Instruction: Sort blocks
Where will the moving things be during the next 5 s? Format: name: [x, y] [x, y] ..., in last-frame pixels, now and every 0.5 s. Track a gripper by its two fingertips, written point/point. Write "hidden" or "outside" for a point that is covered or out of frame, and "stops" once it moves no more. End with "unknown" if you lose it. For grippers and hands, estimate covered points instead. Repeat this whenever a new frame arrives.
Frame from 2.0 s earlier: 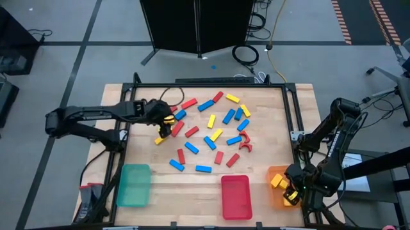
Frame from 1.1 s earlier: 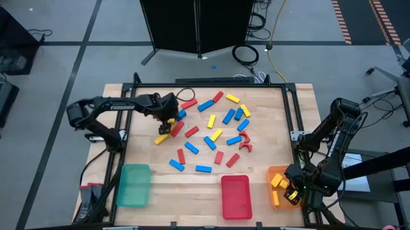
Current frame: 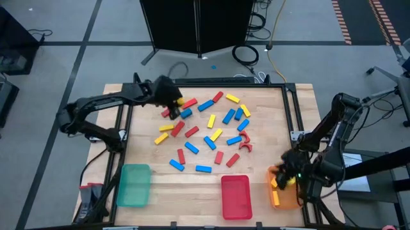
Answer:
thick yellow block: [179, 102] [196, 81] [209, 90] [211, 95] [211, 96] [211, 98] [211, 98] [211, 97] [234, 90] [272, 152] [281, 188]
robot's left gripper: [180, 99]/[182, 104] [196, 79]/[197, 83] [209, 88]/[209, 92] [211, 92]/[211, 97] [211, 93]/[211, 98] [212, 95]/[211, 100] [212, 95]/[211, 100] [212, 96]/[211, 101] [209, 96]/[206, 112] [197, 99]/[199, 113] [196, 99]/[199, 113]
robot's right gripper: [269, 166]/[273, 162] [265, 121]/[269, 117] [257, 108]/[265, 99] [236, 105]/[243, 95] [217, 105]/[222, 95] [206, 107]/[211, 96] [208, 105]/[212, 96] [209, 102]/[211, 97] [235, 100]/[237, 95] [275, 162]/[277, 158] [287, 197]/[289, 193]

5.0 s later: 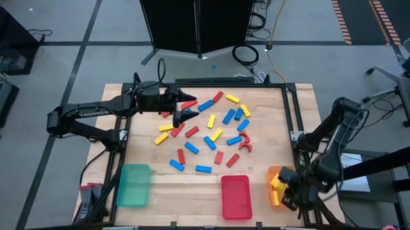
thick yellow block: [281, 188] [286, 197] stops
yellow block: [167, 128] [167, 128] [167, 128] [167, 128] [167, 128] [167, 128] [169, 125] [175, 118] [181, 111] [196, 103] [211, 94]
robot's left gripper: [196, 99]/[199, 113] [196, 99]/[199, 113] [196, 99]/[199, 113] [196, 97]/[201, 110] [170, 116]/[178, 128] [166, 122]/[172, 136] [164, 120]/[168, 131] [166, 123]/[169, 128] [180, 111]/[182, 114] [206, 89]/[207, 93] [211, 96]/[212, 101]
robot's right gripper: [287, 197]/[289, 193] [294, 201]/[297, 197] [287, 201]/[293, 191] [266, 138]/[272, 133] [260, 136]/[266, 130] [259, 137]/[265, 131] [259, 137]/[265, 131] [258, 137]/[264, 131] [254, 128]/[260, 122] [237, 103]/[243, 96] [227, 100]/[232, 89]

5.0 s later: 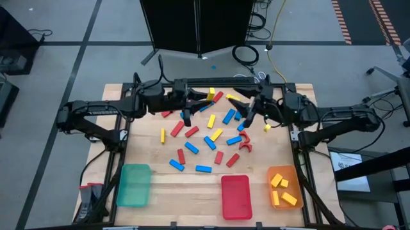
yellow block: [211, 94] [212, 96] [214, 99] [216, 99] [222, 96] [264, 124] [276, 148] [279, 168] [281, 185] [282, 187] [283, 189]
robot's left gripper: [211, 96]/[212, 101] [213, 101]/[213, 106] [214, 102]/[214, 107] [214, 103]/[214, 109] [214, 104]/[214, 112] [206, 107]/[208, 118] [202, 109]/[204, 120] [202, 107]/[204, 117] [198, 110]/[200, 120] [169, 118]/[176, 125] [159, 132]/[168, 135]
robot's right gripper: [227, 100]/[232, 89] [214, 103]/[218, 87] [205, 106]/[209, 91] [206, 101]/[208, 97] [210, 100]/[212, 95] [265, 126]/[267, 123] [272, 182]/[273, 179] [286, 192]/[288, 189] [281, 190]/[288, 180] [277, 188]/[286, 177] [277, 185]/[286, 175]

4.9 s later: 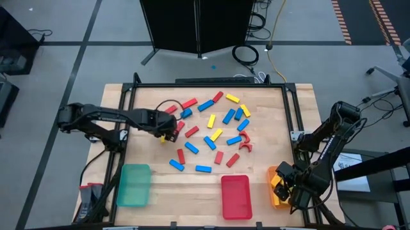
yellow block: [163, 135] [172, 130] [181, 125] [190, 119] [207, 110] [214, 108] [215, 112] [215, 113] [215, 113] [229, 113] [273, 144]
robot's left gripper: [161, 132]/[170, 135] [159, 132]/[168, 136] [167, 137]/[169, 138] [192, 124]/[193, 125] [211, 105]/[212, 107] [217, 110]/[218, 113] [218, 116]/[218, 118] [218, 115]/[218, 118] [218, 115]/[218, 118] [216, 111]/[218, 121] [210, 114]/[213, 124]
robot's right gripper: [277, 185]/[286, 175] [277, 185]/[286, 174] [277, 184]/[286, 175] [263, 153]/[273, 146] [259, 122]/[265, 115] [243, 112]/[248, 100] [221, 111]/[225, 97] [214, 113]/[217, 102] [215, 112]/[215, 111] [228, 101]/[228, 99] [275, 144]/[275, 143]

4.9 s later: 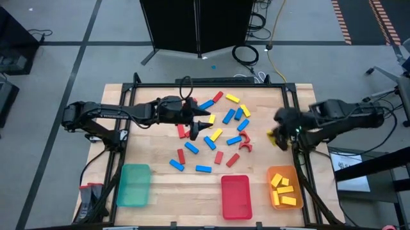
yellow block: [272, 137] [275, 172] [281, 184] [284, 187] stops
yellow block: [211, 121] [211, 121] [211, 121] [211, 121] [211, 121] [211, 121] [211, 121] hidden [223, 112] [236, 104] [235, 116]
robot's left gripper: [211, 114]/[213, 125] [210, 111]/[212, 121] [209, 109]/[212, 119] [211, 115]/[215, 124] [208, 118]/[216, 124] [206, 118]/[214, 124] [207, 121]/[214, 126] [210, 126]/[212, 129] [219, 114]/[222, 117] [235, 105]/[236, 110] [232, 113]/[233, 119]
robot's right gripper: [272, 136]/[273, 135] [279, 173]/[279, 172] [283, 187]/[284, 184] [285, 187]/[288, 180] [282, 185]/[286, 178] [280, 182]/[283, 176] [280, 181]/[284, 174] [280, 177]/[283, 171] [260, 137]/[266, 133] [254, 110]/[258, 106] [246, 116]/[251, 111]

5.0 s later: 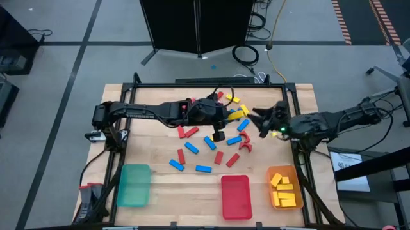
yellow block: [235, 116] [231, 119] [232, 120] [233, 119] [234, 119] [234, 118] [234, 118] [237, 119] [265, 149] [283, 180] [281, 188]
robot's left gripper: [232, 113]/[233, 119] [226, 117]/[226, 123] [228, 117]/[228, 122] [228, 117]/[228, 122] [229, 116]/[229, 121] [229, 116]/[230, 121] [229, 116]/[229, 121] [226, 111]/[228, 127] [210, 114]/[211, 130] [212, 108]/[213, 124] [214, 109]/[216, 124]
robot's right gripper: [246, 116]/[251, 111] [234, 124]/[239, 118] [232, 120]/[237, 116] [232, 119]/[235, 116] [228, 122]/[231, 119] [230, 121]/[232, 118] [230, 121]/[231, 120] [231, 121]/[232, 120] [269, 151]/[270, 150] [292, 188]/[293, 187] [292, 197]/[295, 190]

